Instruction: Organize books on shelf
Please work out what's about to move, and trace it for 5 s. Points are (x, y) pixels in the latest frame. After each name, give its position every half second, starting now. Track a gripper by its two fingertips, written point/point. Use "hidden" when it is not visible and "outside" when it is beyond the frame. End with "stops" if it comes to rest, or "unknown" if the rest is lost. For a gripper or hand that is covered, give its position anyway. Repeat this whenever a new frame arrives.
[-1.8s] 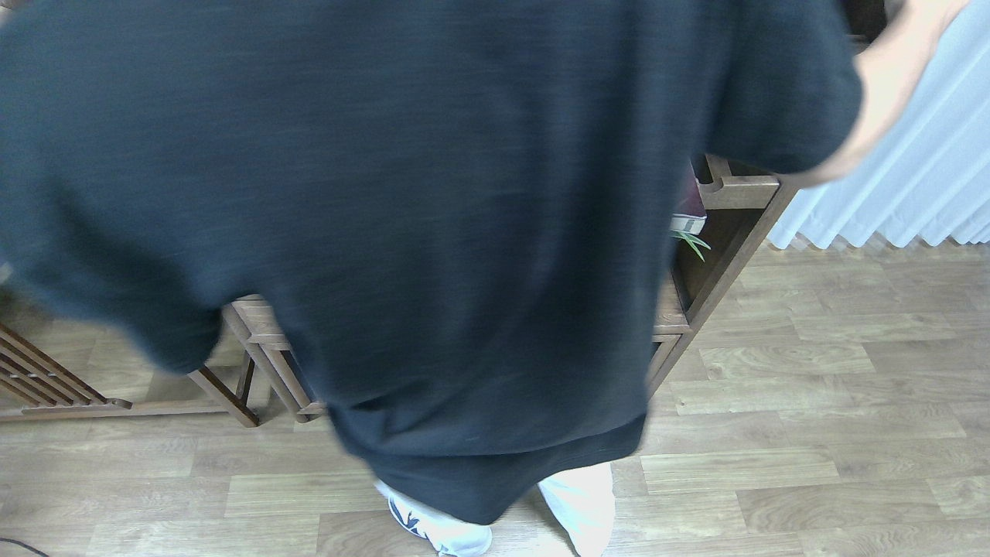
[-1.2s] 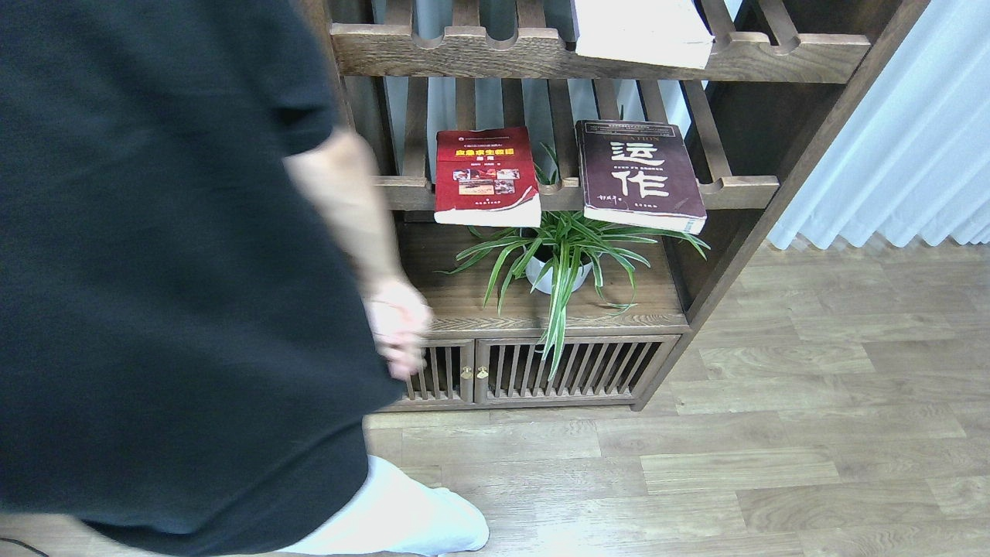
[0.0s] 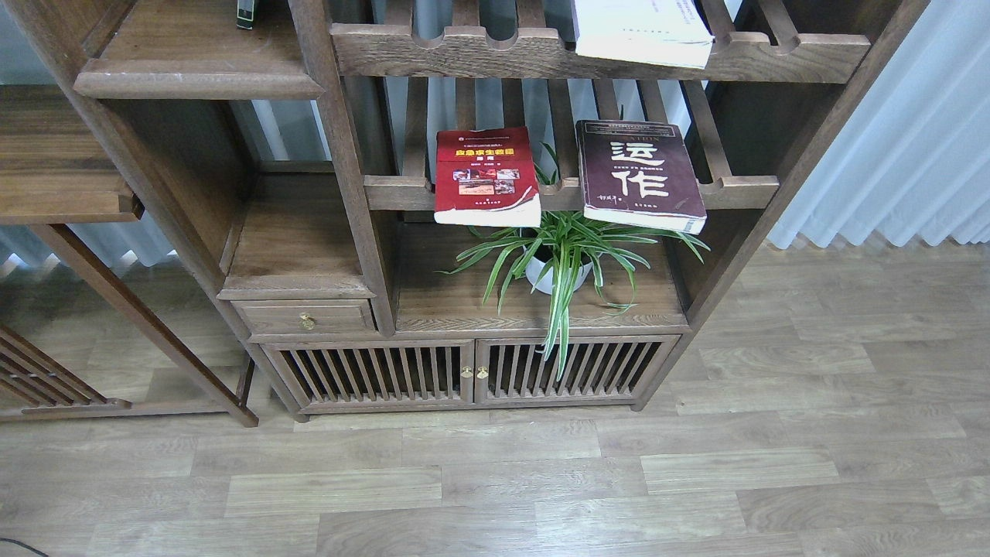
robot's left gripper: outside outside outside outside outside (252, 515)/outside (224, 383)/(263, 437) (155, 345)/(215, 388) (107, 323)/(176, 362) (86, 314)/(160, 352) (51, 310)/(130, 346)
robot's right gripper: outside outside outside outside outside (574, 461)/(523, 488) (595, 326)/(536, 339) (625, 246)/(565, 264) (688, 217)/(629, 226) (690, 220)/(655, 221) (675, 200)/(673, 200)

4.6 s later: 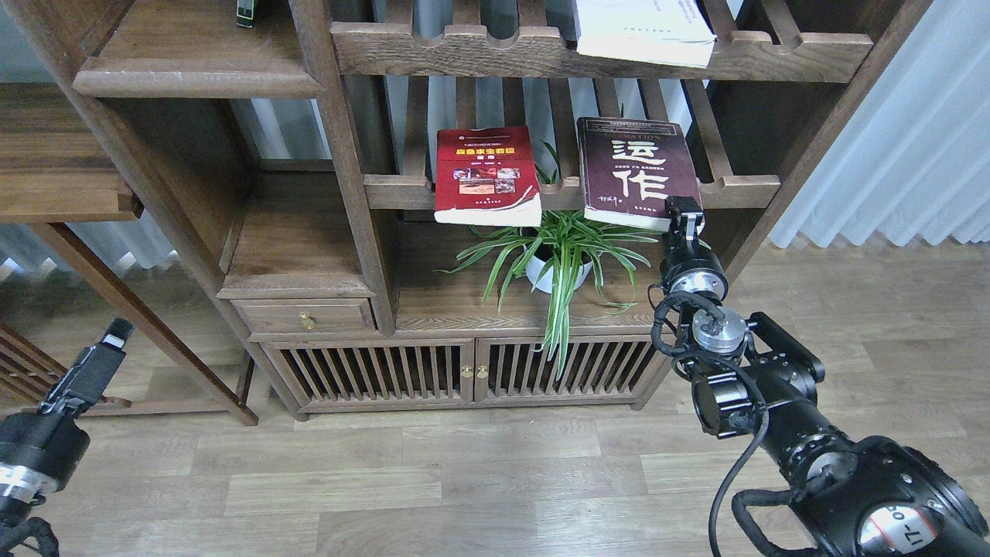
maroon book with white characters: (639, 172) (639, 167) (620, 163) (663, 257) (573, 399) (474, 455) (436, 473) (435, 473) (310, 406) (171, 242) (58, 27)
robot's left gripper: (78, 312)/(153, 349) (52, 310)/(131, 346) (76, 319)/(152, 354) (149, 341)/(216, 377) (235, 381)/(292, 417) (310, 414)/(367, 446) (365, 443)/(408, 472) (403, 458)/(406, 460) (280, 391)/(283, 392) (69, 140)/(75, 143) outside
robot's right gripper: (682, 218)/(662, 218) (673, 190)/(670, 190) (655, 194)/(653, 194) (716, 336)/(715, 336) (630, 446)/(628, 446) (519, 462)/(517, 463) (486, 493)/(484, 494) (483, 505)/(480, 505) (520, 507)/(462, 542) (549, 503)/(494, 538) (557, 506)/(503, 539)

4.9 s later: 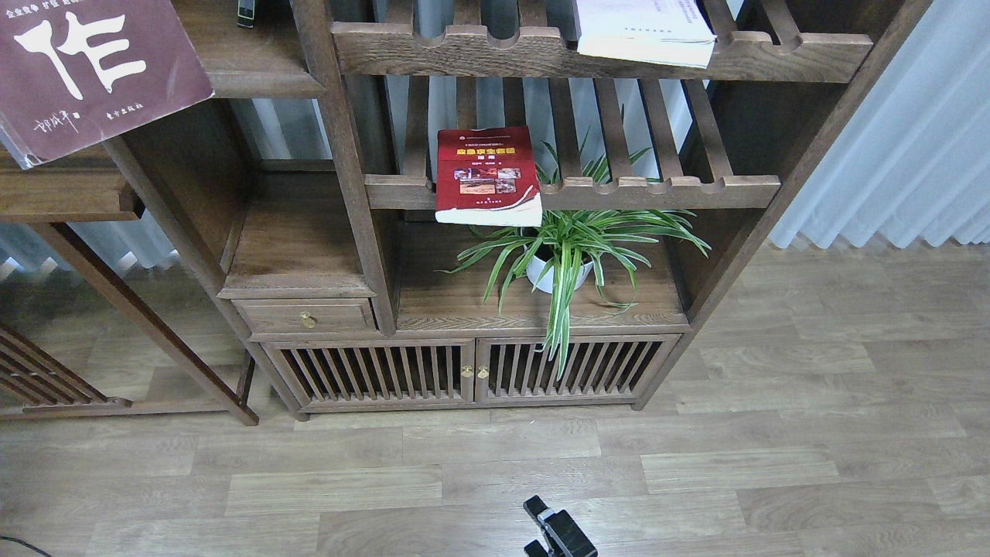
maroon book with white characters: (65, 31) (15, 0) hidden hidden hidden hidden (167, 0) (182, 0) (196, 0) (213, 12) (221, 20)
robot's right gripper: (557, 505)/(503, 539) (566, 496)/(512, 528) (571, 486)/(516, 515) (562, 432)/(507, 462) (578, 408)/(522, 435) (599, 347)/(542, 369) (621, 325)/(563, 342) (620, 321)/(562, 337) (622, 321)/(563, 337) (627, 331)/(568, 347) (628, 331)/(569, 346)

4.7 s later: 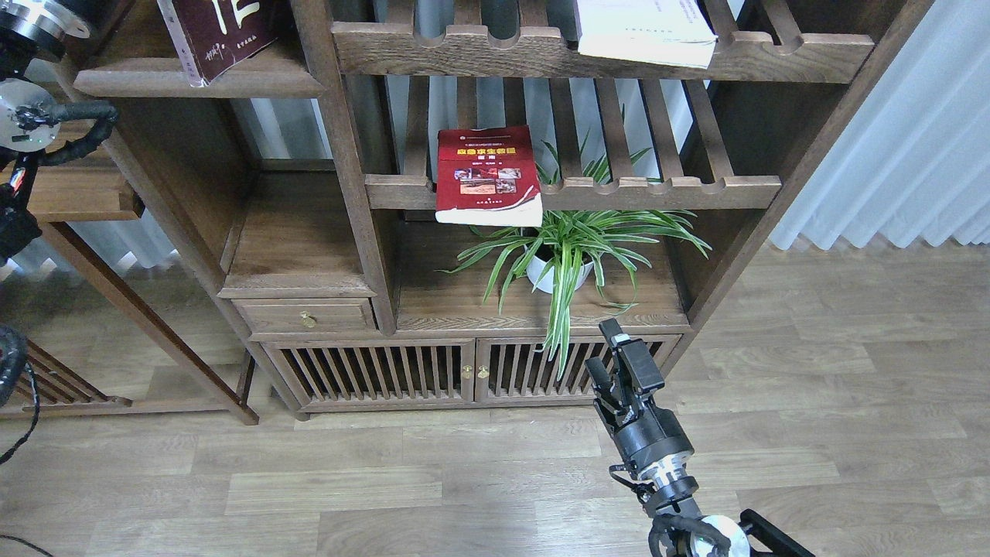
white book: (640, 22) (640, 22) (640, 22) (640, 22) (640, 22) (640, 22) (640, 22) (640, 22) (640, 22) (654, 16) (745, 43)
robot's left gripper: outside outside outside/(177, 17) (132, 96)/(208, 151) (91, 182)/(167, 227) (92, 178)/(168, 223) (90, 173)/(167, 218) (86, 170)/(164, 215) (69, 175)/(149, 219) (61, 176)/(143, 218) (72, 194)/(151, 234)
robot's right gripper: (628, 331)/(569, 347) (628, 331)/(569, 347) (628, 332)/(570, 348) (653, 287)/(594, 304) (652, 127)/(583, 153) (631, 52)/(557, 77) (646, 32)/(572, 50) (662, 36)/(593, 47) (644, 34)/(617, 37) (640, 25)/(639, 25) (785, 63)/(784, 63)

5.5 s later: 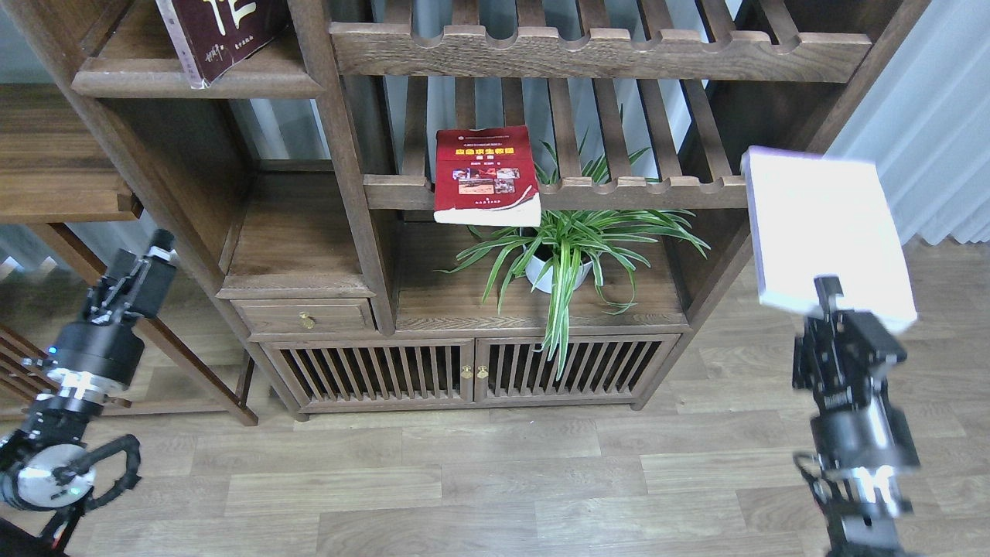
white book: (826, 238) (682, 323) (527, 372) (494, 398) (488, 403) (483, 406) (481, 404) (478, 400) (423, 354) (254, 252) (90, 142)
robot's left gripper: (118, 218)/(190, 256) (261, 317)/(319, 351) (372, 326)/(430, 356) (414, 368)/(468, 402) (429, 382)/(463, 404) (427, 387)/(434, 392) (430, 384)/(433, 386) (432, 373)/(434, 375) (353, 288)/(357, 291) (162, 182)/(167, 184) outside
robot's right gripper: (817, 280)/(816, 280) (649, 390)/(648, 390) (502, 429)/(501, 430) (501, 430)/(500, 430) (492, 435)/(491, 436) (490, 438)/(489, 439) (490, 439)/(489, 440) (511, 436)/(466, 466) (512, 437)/(458, 482) stops

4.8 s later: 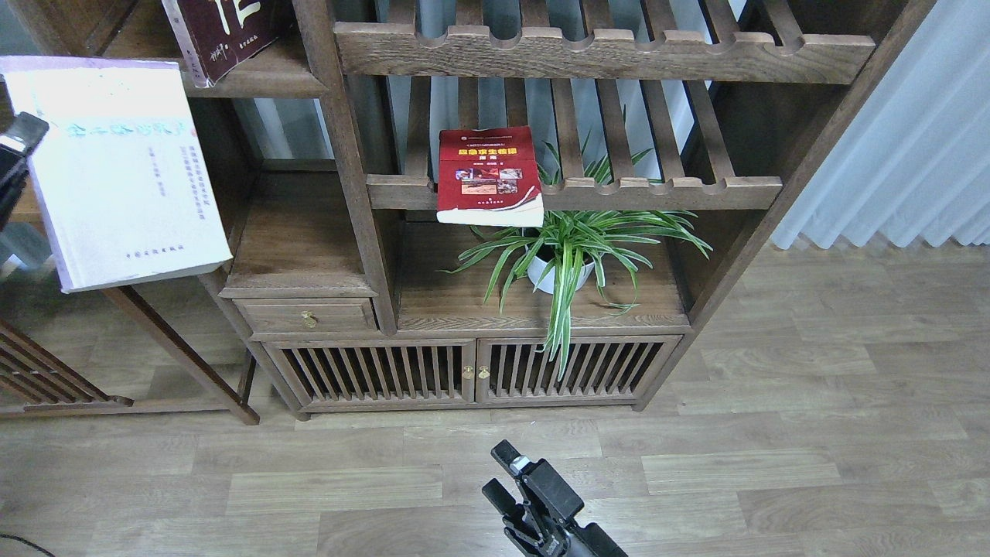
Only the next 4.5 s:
white book: (118, 173) (39, 86) (31, 0) (80, 0) hidden (155, 0) (171, 0) stops
robot's left gripper: (28, 108)/(35, 111) outside outside outside outside outside outside outside/(118, 54) outside/(22, 321) outside
robot's right gripper: (516, 439)/(461, 483) (516, 439)/(461, 483) (516, 439)/(461, 483) (520, 434)/(466, 477) (518, 433)/(464, 477) (518, 432)/(463, 476) (523, 428)/(468, 471) (543, 368)/(488, 406) (544, 258)/(489, 292) (526, 211)/(475, 247)

